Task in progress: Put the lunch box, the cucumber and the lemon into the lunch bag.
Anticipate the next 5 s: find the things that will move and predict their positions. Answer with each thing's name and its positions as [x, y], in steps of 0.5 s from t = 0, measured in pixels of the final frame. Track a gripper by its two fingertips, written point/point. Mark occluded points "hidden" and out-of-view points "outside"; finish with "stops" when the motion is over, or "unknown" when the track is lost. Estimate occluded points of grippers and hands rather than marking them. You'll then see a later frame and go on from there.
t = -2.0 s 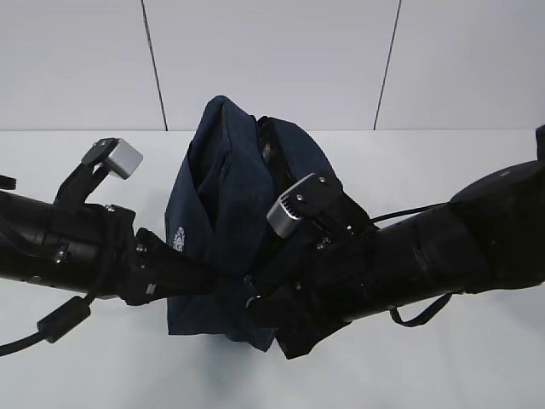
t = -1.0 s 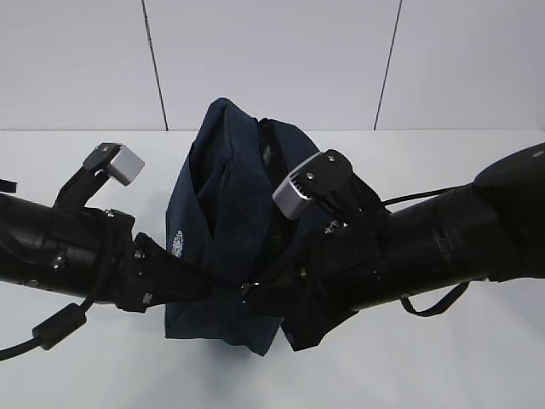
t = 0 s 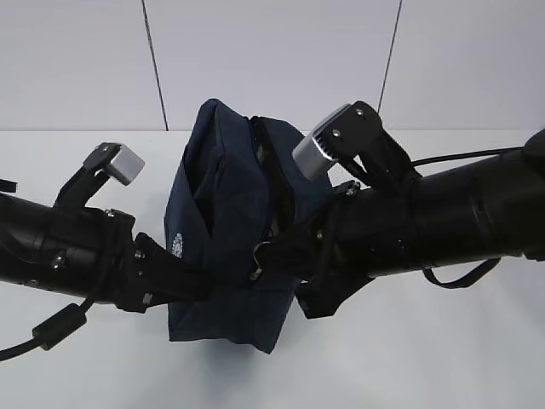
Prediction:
navy lunch bag: [241, 228] [239, 228] [238, 228] [236, 228] [232, 228] [230, 229] [228, 230] [226, 231] [227, 232] stops
robot's left gripper: [213, 285]/[213, 285] [212, 287]/[212, 287] [211, 290]/[211, 290] [211, 290]/[211, 290] [210, 292]/[210, 292] [208, 294]/[208, 294] [208, 294]/[208, 294] [205, 300]/[205, 300] [202, 306]/[202, 306] [201, 308]/[201, 308] [196, 303]/[196, 303]
robot's right gripper: [259, 264]/[259, 264] [267, 241]/[267, 240] [267, 191]/[268, 191] [263, 156]/[263, 156] [234, 147]/[235, 147] [246, 137]/[246, 137] [229, 120]/[230, 120] [209, 103]/[210, 103] [218, 97]/[218, 97] [225, 97]/[225, 97] [243, 113]/[244, 113]

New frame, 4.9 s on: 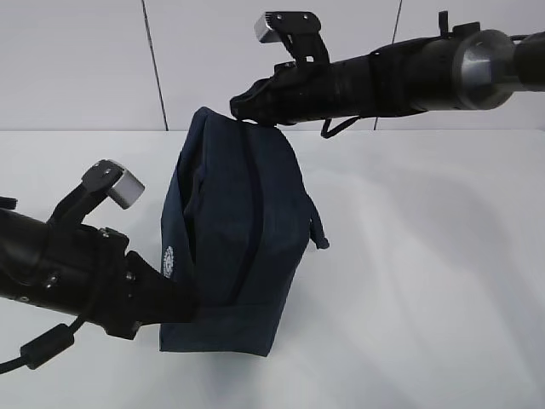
navy lunch bag: [233, 233] [219, 222] [212, 214] [210, 209] [210, 207] [211, 206] [211, 206] [210, 203] [202, 194] stops
robot's left gripper: [198, 306]/[198, 306] [169, 268]/[169, 268] [87, 228]/[87, 228] [89, 215]/[89, 215] [86, 139]/[86, 139] [121, 133]/[137, 152] [182, 172]/[196, 205] [191, 171]/[198, 188] [173, 151]/[173, 152] stops
robot's right gripper: [237, 110]/[237, 110] [275, 137]/[275, 137] [301, 173]/[302, 172] [298, 141]/[298, 141] [290, 130]/[290, 130] [290, 130]/[290, 130] [290, 131]/[290, 131] [290, 131]/[290, 131] [290, 130]/[291, 130] [309, 119]/[310, 119] [318, 133]/[318, 133]

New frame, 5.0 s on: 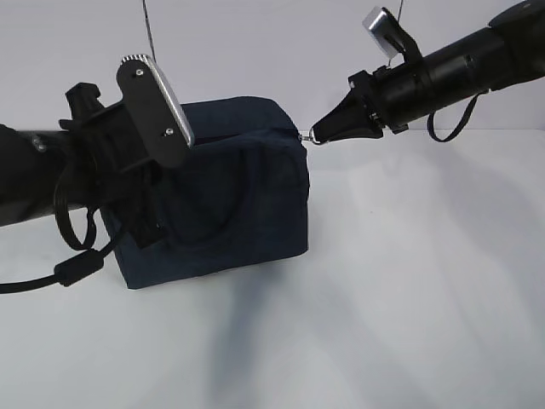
navy lunch bag: [204, 193] [203, 193] [202, 193] [202, 193] [203, 193] [204, 194] [203, 196] [194, 202] [180, 216] [232, 251] [290, 288]
robot's left gripper: [176, 153]/[176, 154] [177, 155]/[178, 156] [177, 154]/[178, 155] [178, 154]/[178, 154] [178, 154]/[178, 154] [178, 154]/[179, 155] [180, 156]/[180, 156] [169, 163]/[169, 163] [186, 122]/[192, 126] [179, 86]/[204, 96] [117, 60]/[148, 65]
robot's right gripper: [318, 136]/[318, 136] [310, 144]/[310, 144] [302, 122]/[302, 122] [305, 120]/[306, 121] [309, 146]/[309, 147] [313, 177]/[314, 177] [315, 180]/[315, 181] [309, 159]/[316, 162] [331, 164]/[336, 158] [343, 143]/[347, 134] [367, 90]/[373, 82]

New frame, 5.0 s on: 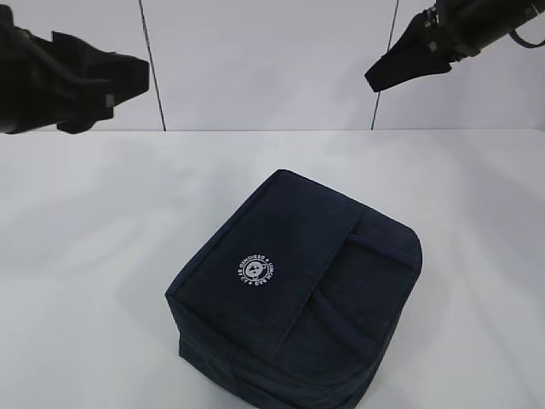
robot's left gripper: [111, 63]/[143, 69] [34, 75]/[65, 77] outside outside outside outside outside outside [49, 75]/[30, 82] outside/[6, 347] outside
robot's right gripper: [369, 86]/[376, 78] [416, 69]/[425, 62] [475, 116]/[492, 105] outside outside stops

